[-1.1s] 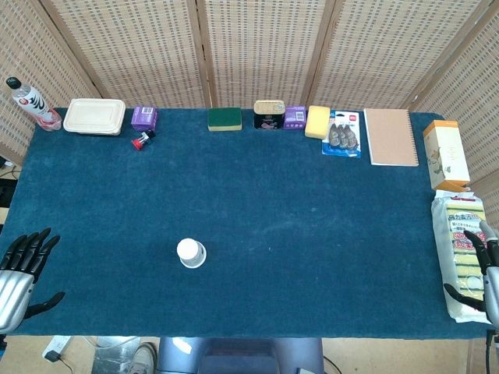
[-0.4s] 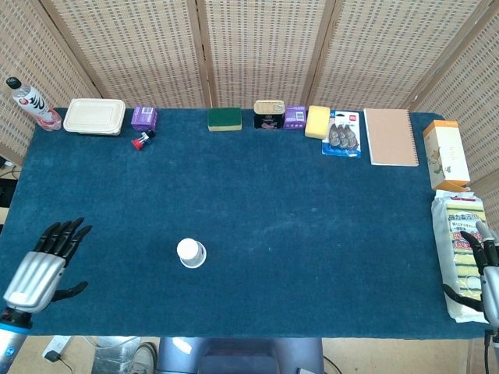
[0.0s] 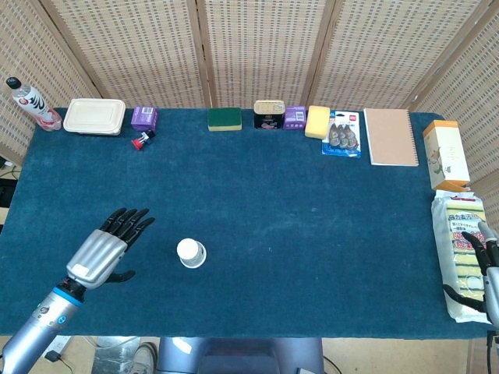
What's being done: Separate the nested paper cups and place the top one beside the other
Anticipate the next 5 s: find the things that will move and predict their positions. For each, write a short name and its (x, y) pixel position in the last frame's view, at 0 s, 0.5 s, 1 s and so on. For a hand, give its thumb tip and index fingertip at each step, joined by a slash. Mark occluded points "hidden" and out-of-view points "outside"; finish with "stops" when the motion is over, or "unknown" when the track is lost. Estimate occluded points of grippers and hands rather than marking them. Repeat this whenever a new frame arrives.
white paper cup: (191, 252) (191, 252) (191, 252) (191, 252) (191, 252) (191, 252) (188, 248) (172, 240) (159, 239) (158, 243) (162, 245)
left hand: (135, 273)/(154, 219) (165, 268)/(189, 220) (181, 270)/(200, 234) (182, 267)/(198, 232) (184, 264)/(197, 235) (185, 259)/(196, 234) (180, 256)/(191, 230) (163, 250)/(174, 222) (149, 249)/(159, 222) (150, 251)/(159, 225) (154, 253)/(163, 227)

